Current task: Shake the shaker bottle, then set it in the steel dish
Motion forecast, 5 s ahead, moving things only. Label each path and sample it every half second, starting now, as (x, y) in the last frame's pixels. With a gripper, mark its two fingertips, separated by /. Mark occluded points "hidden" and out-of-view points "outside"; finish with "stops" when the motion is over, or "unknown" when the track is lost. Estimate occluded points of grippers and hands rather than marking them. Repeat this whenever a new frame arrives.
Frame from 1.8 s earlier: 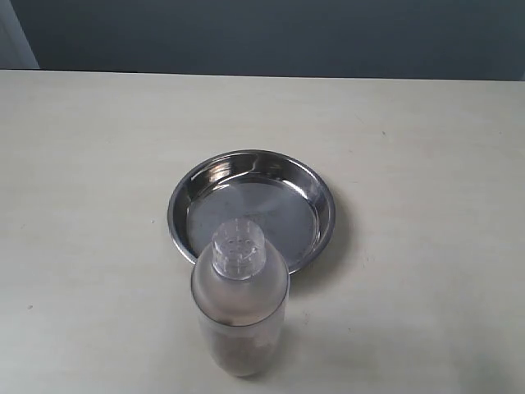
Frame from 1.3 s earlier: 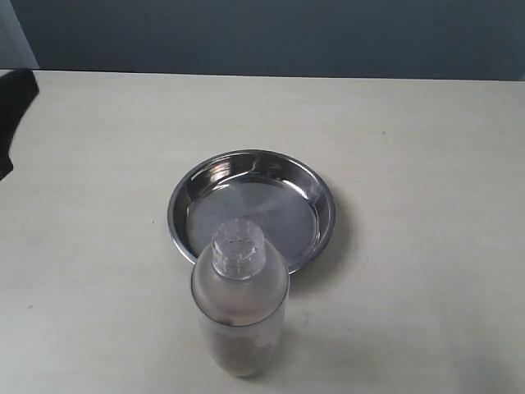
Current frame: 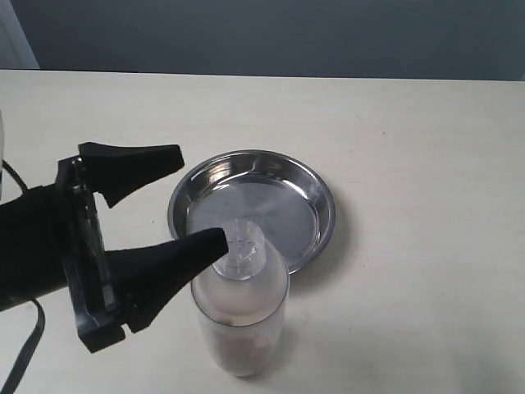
clear plastic shaker bottle: (240, 297) (240, 297) (240, 297) (239, 289) (245, 288) (250, 286) (250, 286) (245, 281) (251, 282) (256, 283) (254, 278)
robot's left gripper: (183, 150)/(222, 232) (239, 190)/(265, 275) (248, 206)/(270, 293) (251, 222)/(271, 299) (260, 228)/(281, 302) (263, 233)/(284, 306) (263, 239)/(283, 313) (263, 249)/(283, 320) (265, 262)/(284, 329) (274, 264)/(294, 334) (268, 252)/(293, 317)

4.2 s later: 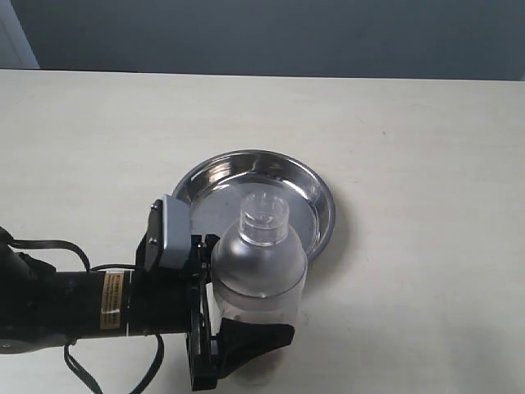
clear plastic shaker bottle: (258, 286) (255, 281) (253, 276) (248, 262) (234, 217) (206, 162) (155, 106) (183, 115) (226, 124) (221, 125) (223, 129)
robot's left gripper: (273, 267)/(294, 335) (270, 256)/(294, 323) (267, 250)/(292, 313) (259, 236)/(286, 302) (239, 204)/(272, 272) (229, 144)/(271, 203) (196, 99)/(248, 144) (204, 116)/(259, 139) (235, 121)/(288, 160) (222, 124)/(278, 153) (215, 129)/(272, 153)

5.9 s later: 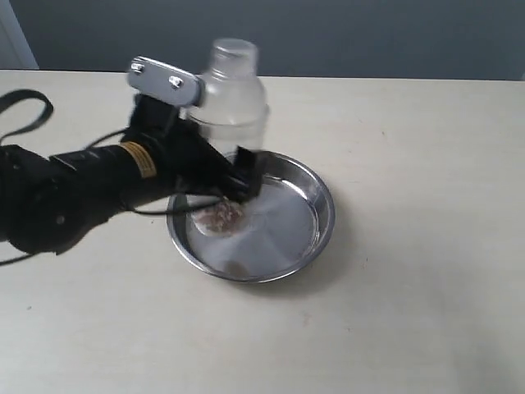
clear plastic shaker bottle: (227, 135) (239, 124) (252, 78) (272, 90) (279, 97) (266, 58) (267, 80) (268, 102) (266, 105) (260, 99) (260, 146)
robot's left gripper: (219, 134)/(277, 159) (244, 110)/(303, 145) (246, 98)/(307, 131) (266, 92)/(329, 132) (264, 40)/(335, 70) (252, 124)/(312, 157) (273, 42)/(342, 74) (260, 96)/(323, 120) (261, 119)/(320, 151) (245, 133)/(302, 160) (258, 100)/(319, 132)

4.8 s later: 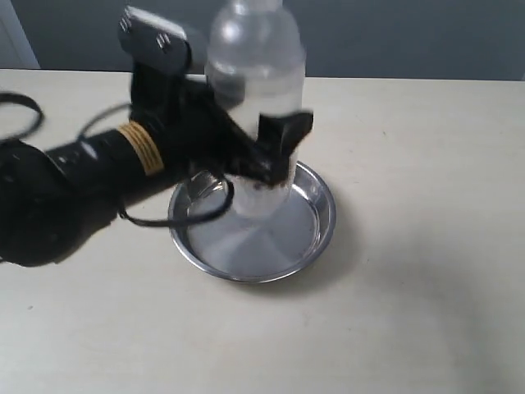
clear plastic shaker bottle: (257, 95) (250, 142) (242, 138) (250, 141) (238, 136) (235, 136) (238, 137) (238, 134) (239, 131) (241, 131) (245, 133)
robot's left gripper: (252, 104)/(313, 131) (234, 154)/(289, 184) (227, 130)/(286, 161) (239, 129)/(297, 166) (238, 132)/(294, 167) (260, 148)/(313, 193) (253, 116)/(311, 161) (242, 124)/(301, 162) (270, 141)/(323, 192) (244, 96)/(306, 124) (256, 110)/(315, 143)

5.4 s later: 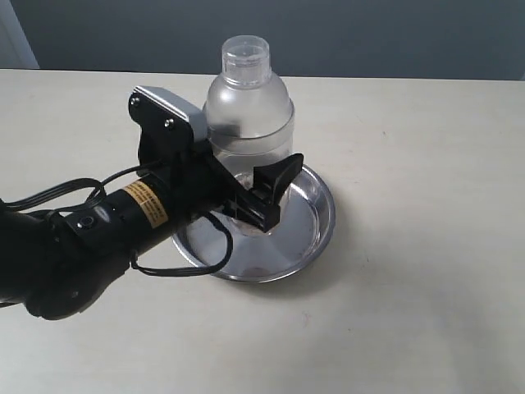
clear plastic shaker bottle: (249, 135) (250, 143) (252, 150) (252, 152) (252, 157) (253, 162) (252, 167) (252, 174) (254, 176) (261, 182) (262, 183)
robot's left gripper: (245, 123)/(302, 155) (247, 130)/(303, 162) (244, 133)/(300, 166) (247, 140)/(301, 172) (246, 143)/(300, 172) (243, 147)/(297, 175) (244, 154)/(296, 180) (243, 161)/(296, 185) (245, 162)/(297, 187) (247, 162)/(308, 195) (247, 158)/(308, 193)

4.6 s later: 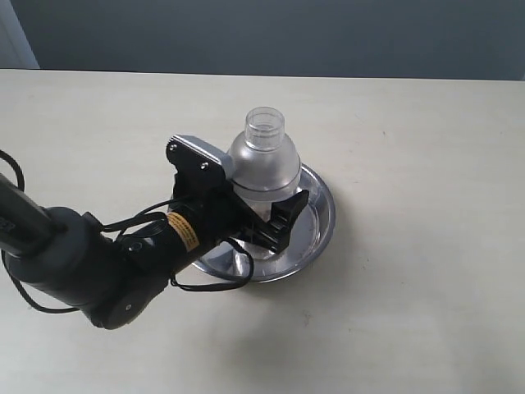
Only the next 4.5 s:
robot's left gripper: (247, 161)/(308, 194) (248, 156)/(309, 191) (247, 142)/(310, 178) (246, 126)/(311, 164) (244, 108)/(313, 149) (243, 79)/(304, 120) (177, 29)/(177, 29) outside outside outside

